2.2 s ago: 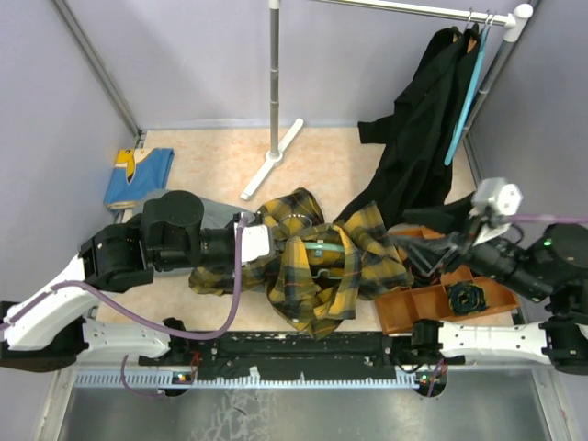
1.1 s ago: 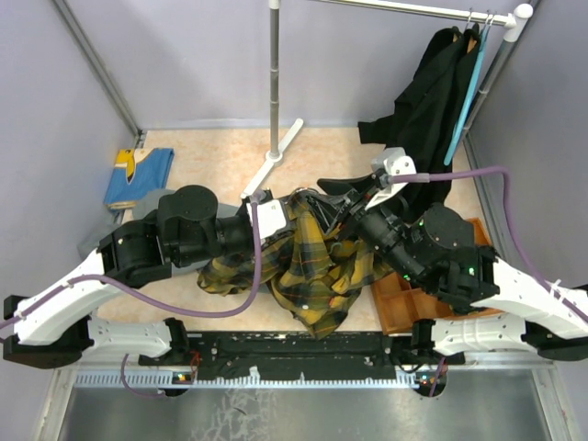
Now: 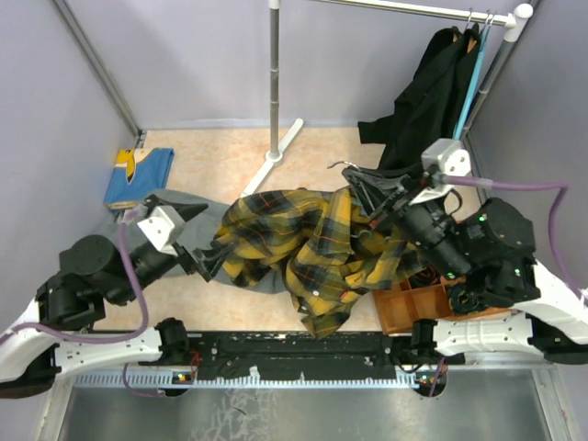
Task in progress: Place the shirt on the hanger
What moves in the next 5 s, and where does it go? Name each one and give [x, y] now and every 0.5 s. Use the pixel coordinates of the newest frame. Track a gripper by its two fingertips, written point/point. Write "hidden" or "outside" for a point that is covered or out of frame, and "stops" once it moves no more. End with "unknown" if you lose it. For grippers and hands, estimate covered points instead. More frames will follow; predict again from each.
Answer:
yellow plaid shirt: [322, 250] [329, 249] [327, 250] [323, 248] [325, 245] [322, 252] [318, 259] [310, 262] [300, 265] [299, 266] [299, 255]
green hanger with metal hook: [356, 211] [376, 209] [374, 211] [370, 209] [364, 204] [349, 217] [334, 237] [311, 247] [294, 259] [293, 271] [280, 230]
robot's left gripper: [211, 206]/[241, 239] [225, 213]/[253, 242] [239, 216]/[239, 217] [198, 205]/[198, 205] [183, 195]/[214, 219] [250, 186]/[269, 234] [287, 222]/[291, 251] [279, 244]/[279, 248] [252, 260]/[252, 264] [255, 266]/[255, 271] [243, 227]/[249, 264]
robot's right gripper: [347, 167]/[347, 167] [364, 165]/[364, 165] [362, 169]/[362, 169] [372, 169]/[372, 169] [376, 163]/[376, 163] [347, 182]/[347, 182] [323, 213]/[323, 213] [331, 237]/[340, 209] [352, 276]/[356, 244] [332, 295]/[333, 274] [323, 258]/[324, 254]

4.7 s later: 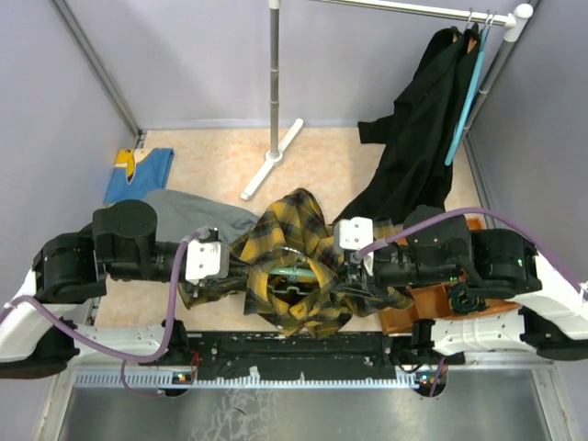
yellow plaid shirt: [300, 266] [300, 234] [310, 162] [344, 116] [338, 190] [337, 203] [342, 182] [351, 184] [355, 182] stops
green hanger with metal hook: [292, 275] [281, 183] [317, 75] [379, 4] [345, 103] [358, 102] [368, 67] [385, 50] [389, 52] stops
robot's left gripper: [254, 268]/[254, 273] [191, 178]/[219, 227] [131, 168]/[168, 204] [170, 174]/[206, 206] [193, 193]/[227, 221] [238, 216]/[269, 241] [235, 220]/[265, 243] [233, 222]/[264, 244] [236, 225]/[266, 247] [267, 231]/[296, 251] [339, 256]/[366, 280]
robot's right gripper: [327, 285]/[327, 283] [311, 182]/[312, 179] [365, 98]/[369, 95] [456, 17]/[461, 16] [381, 133]/[384, 131] [379, 134]/[382, 133] [388, 81]/[391, 81] [398, 65]/[400, 64] [399, 70]/[405, 69] [401, 123]/[433, 116] [413, 212]/[442, 211]

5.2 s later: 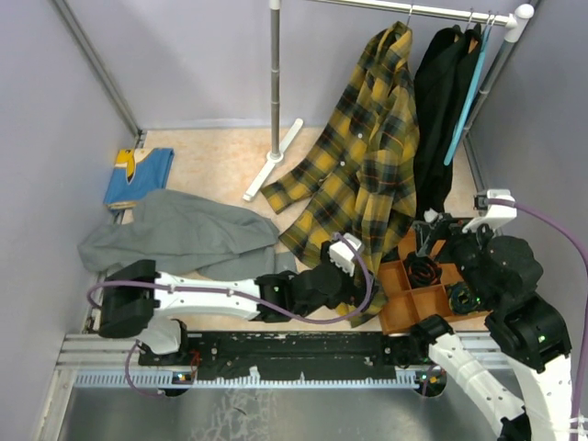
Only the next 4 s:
yellow plaid shirt: [358, 181] [358, 178] [355, 176] [351, 173] [347, 171] [349, 171] [351, 164] [355, 150] [358, 150]
robot's left gripper: [352, 264]/[381, 284] [341, 260]/[343, 260] [302, 178]/[305, 178] [295, 202]/[318, 213] [259, 187]/[288, 195] [233, 222]/[262, 222] [232, 233]/[259, 230] [219, 252]/[246, 247] [206, 234]/[237, 229]
robot's right gripper: [416, 220]/[444, 219] [414, 223]/[443, 223] [411, 226]/[439, 226] [395, 231]/[426, 229] [359, 237]/[387, 227] [298, 266]/[316, 254] [305, 237]/[313, 234] [315, 199]/[336, 195] [306, 214]/[336, 199]

